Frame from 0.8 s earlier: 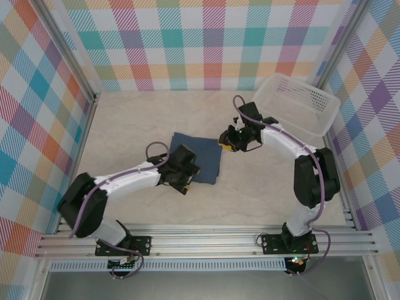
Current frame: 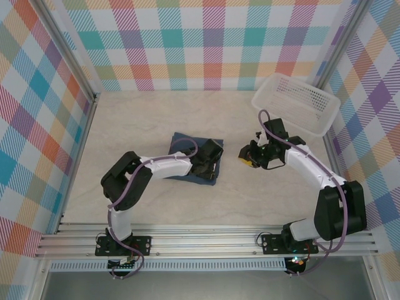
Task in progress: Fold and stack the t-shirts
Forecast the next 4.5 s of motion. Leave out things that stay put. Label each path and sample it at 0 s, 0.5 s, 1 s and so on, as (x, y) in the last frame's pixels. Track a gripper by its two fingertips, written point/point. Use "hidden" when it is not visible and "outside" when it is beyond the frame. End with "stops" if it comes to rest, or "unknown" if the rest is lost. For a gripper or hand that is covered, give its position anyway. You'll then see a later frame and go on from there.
folded dark blue t-shirt: (194, 159) (163, 138) (140, 121) (129, 110) stops
robot's left gripper: (212, 172)/(215, 161) (187, 152)/(187, 141) (147, 129)/(149, 119) (143, 120)/(145, 110) (143, 117)/(145, 104) (125, 101)/(133, 80) (98, 129)/(118, 112) (104, 172)/(127, 163) (116, 168)/(138, 162) (121, 154)/(142, 149)
robot's right gripper: (239, 157)/(243, 160) (241, 157)/(245, 160) (243, 156)/(246, 159) (244, 158)/(247, 161) (244, 144)/(247, 147) (243, 131)/(250, 138) (252, 127)/(265, 136) (275, 160)/(298, 166) (270, 164)/(292, 166) (266, 148)/(287, 149)

